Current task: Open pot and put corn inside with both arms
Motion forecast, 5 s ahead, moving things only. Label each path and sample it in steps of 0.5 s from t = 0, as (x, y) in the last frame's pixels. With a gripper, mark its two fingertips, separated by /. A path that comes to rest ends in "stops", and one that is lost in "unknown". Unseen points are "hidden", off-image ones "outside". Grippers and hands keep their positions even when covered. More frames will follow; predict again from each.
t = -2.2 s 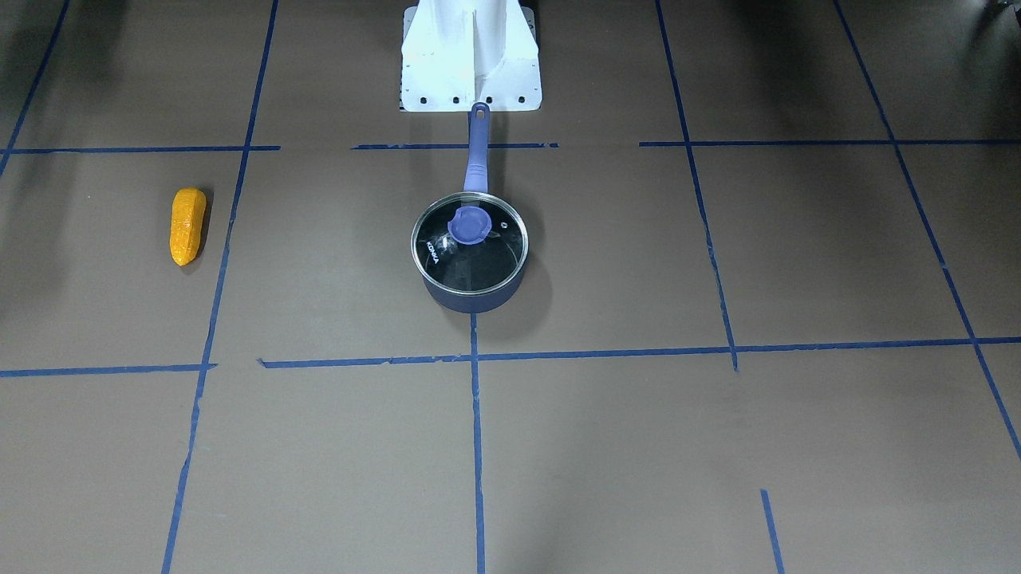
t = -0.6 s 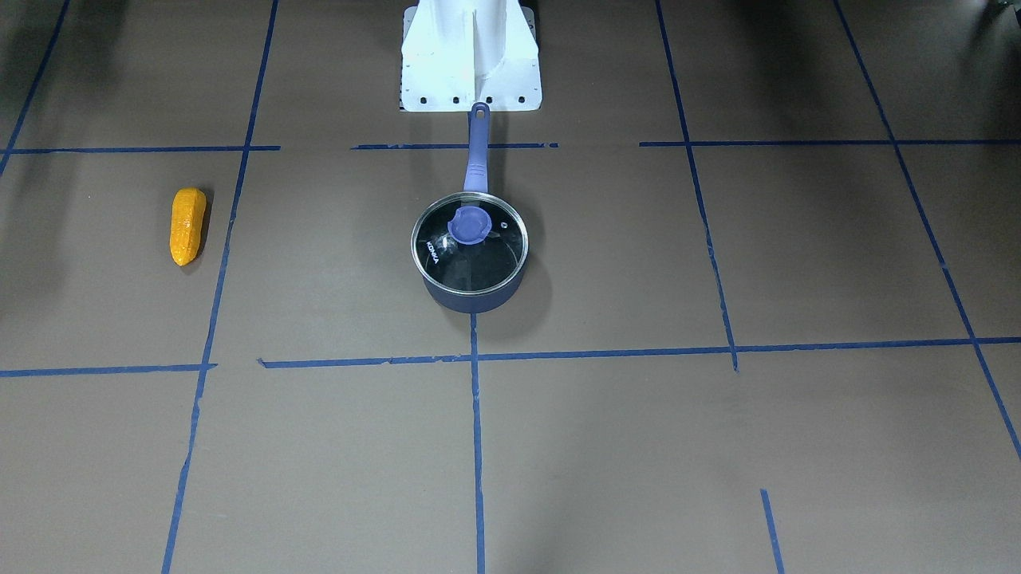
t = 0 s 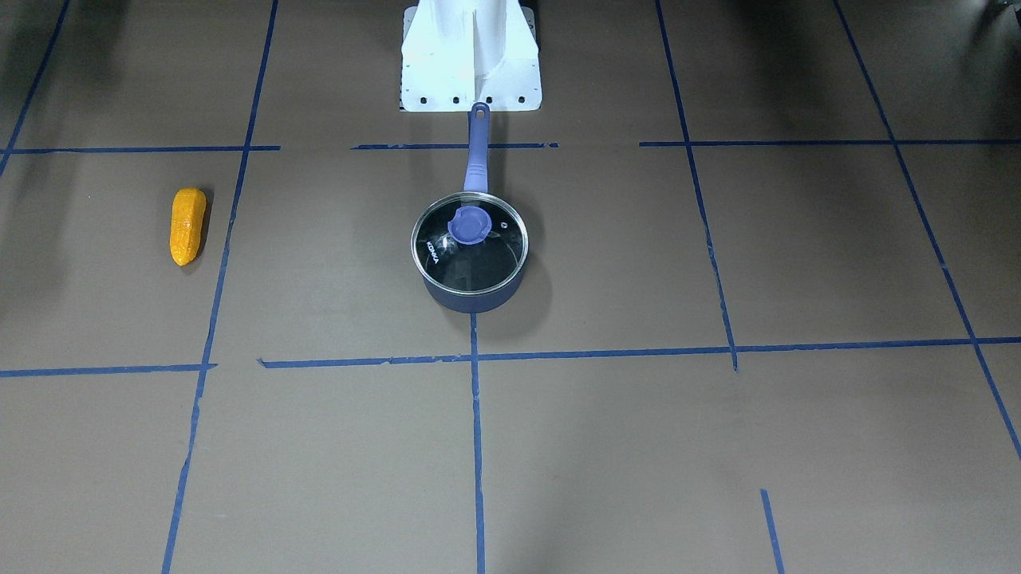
glass lid with blue knob: (469, 241) (469, 241) (469, 241) (469, 241) (469, 241) (469, 241) (469, 241) (468, 240) (468, 240) (496, 244) (563, 254)
robot's left gripper: outside outside outside/(1008, 146) (863, 174)/(807, 159) (609, 187)/(548, 179) (518, 217)/(455, 213) (501, 228)/(440, 225) (499, 236)/(441, 233) (489, 235)/(447, 232) (543, 208)/(498, 205) (641, 213)/(598, 209)

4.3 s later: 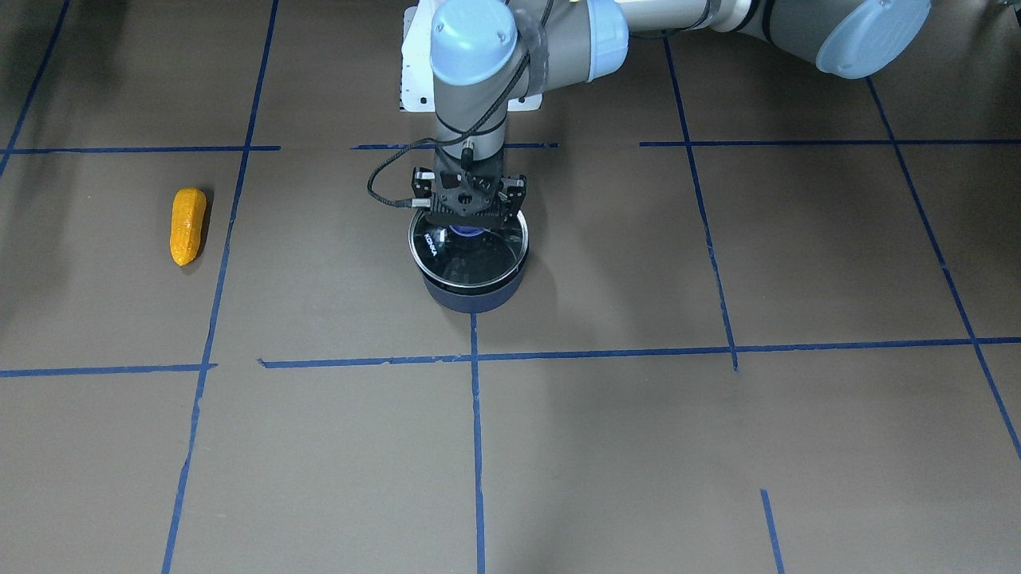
glass lid with blue knob: (467, 239) (534, 249) (601, 260) (635, 263) (638, 259) stops
yellow corn cob: (187, 226) (187, 226) (187, 226) (187, 226) (187, 226) (187, 226) (187, 226) (186, 227) (184, 228) (249, 225) (341, 221)
robot's left gripper: (500, 220)/(456, 217) (611, 204)/(567, 200) (653, 242)/(612, 239) (657, 252)/(620, 249) (665, 248)/(627, 245) (714, 230)/(659, 227) (739, 211)/(683, 207) (739, 211)/(683, 208) (739, 211)/(684, 208) (752, 205)/(695, 202) (843, 188)/(784, 183)
robot's right gripper: outside outside outside outside outside (12, 224)/outside (160, 230)/(109, 230) (202, 221)/(152, 221) (200, 225)/(167, 226) (208, 219)/(186, 221) (348, 208)/(326, 208)

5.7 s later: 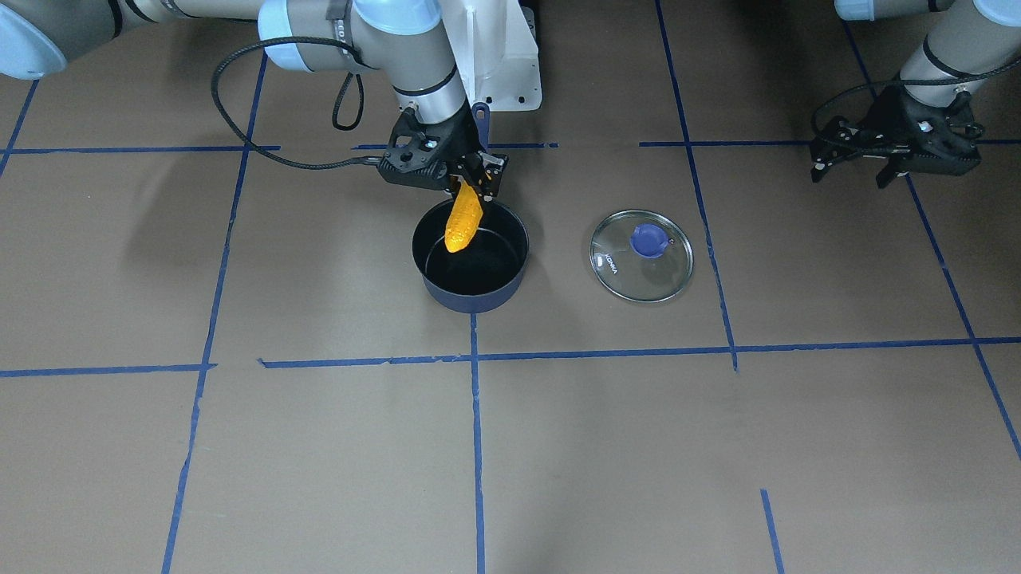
yellow corn cob: (464, 215) (469, 230) (474, 245) (478, 259) stops
robot's left gripper: (875, 183)/(815, 178) (874, 181)/(814, 176) (875, 180)/(814, 175) (918, 178)/(855, 169) outside/(979, 144) outside/(1015, 136) outside/(1014, 141) outside outside stops
robot's right gripper: (483, 212)/(460, 208) (495, 222)/(471, 218) (501, 217)/(448, 210) (320, 223)/(263, 220) (42, 228)/outside outside outside stops

